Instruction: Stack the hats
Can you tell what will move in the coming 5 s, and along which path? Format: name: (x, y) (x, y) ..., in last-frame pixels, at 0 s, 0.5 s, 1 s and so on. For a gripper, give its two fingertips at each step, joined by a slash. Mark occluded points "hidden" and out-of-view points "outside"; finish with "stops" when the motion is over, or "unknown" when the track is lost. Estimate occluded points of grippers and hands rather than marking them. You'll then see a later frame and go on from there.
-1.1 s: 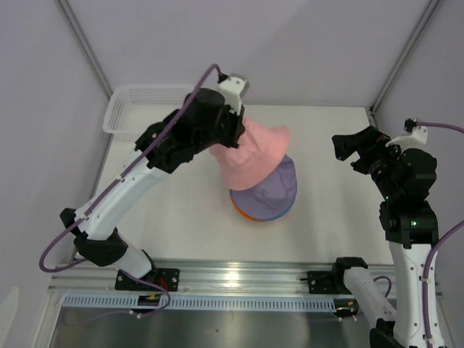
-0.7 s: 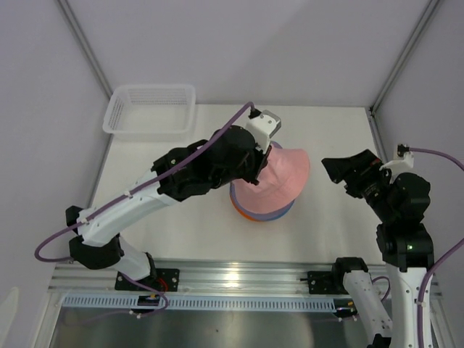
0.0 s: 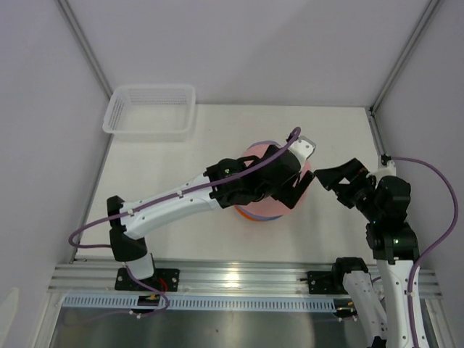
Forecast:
robot's left gripper: (276, 174)/(298, 191) (198, 148)/(217, 147) (208, 177)/(221, 170) (220, 173)/(229, 166) (218, 175)/(228, 169) (221, 177)/(232, 171) (223, 177)/(233, 171) (225, 177)/(234, 172) (228, 178)/(235, 173) (236, 183)/(242, 178) (240, 181)/(241, 180)
robot's right gripper: (316, 170)/(331, 183) (306, 164)/(320, 174) (305, 176)/(305, 176) (306, 186)/(307, 187) (315, 162)/(325, 170) (304, 165)/(308, 170) (300, 163)/(303, 167) (304, 168)/(304, 168) (304, 180)/(304, 180) stops

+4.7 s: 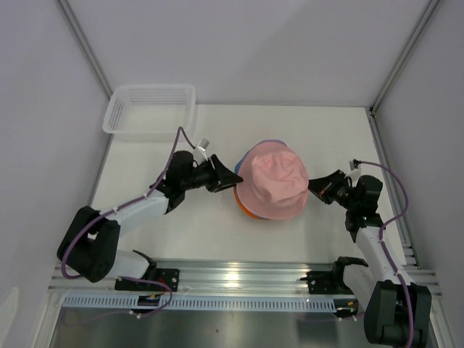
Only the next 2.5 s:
pink bucket hat: (273, 181) (275, 181) (275, 181) (271, 178) (265, 176) (263, 176)
robot's left gripper: (238, 183)/(242, 179) (240, 182)/(243, 180) (243, 181)/(243, 181) (238, 178)/(238, 178) (231, 183)/(232, 183) (199, 150)/(221, 147)
robot's right gripper: (304, 181)/(304, 181) (303, 182)/(303, 182) (303, 183)/(303, 183) (298, 183)/(298, 183) (299, 184)/(310, 193) (317, 138)/(335, 145)

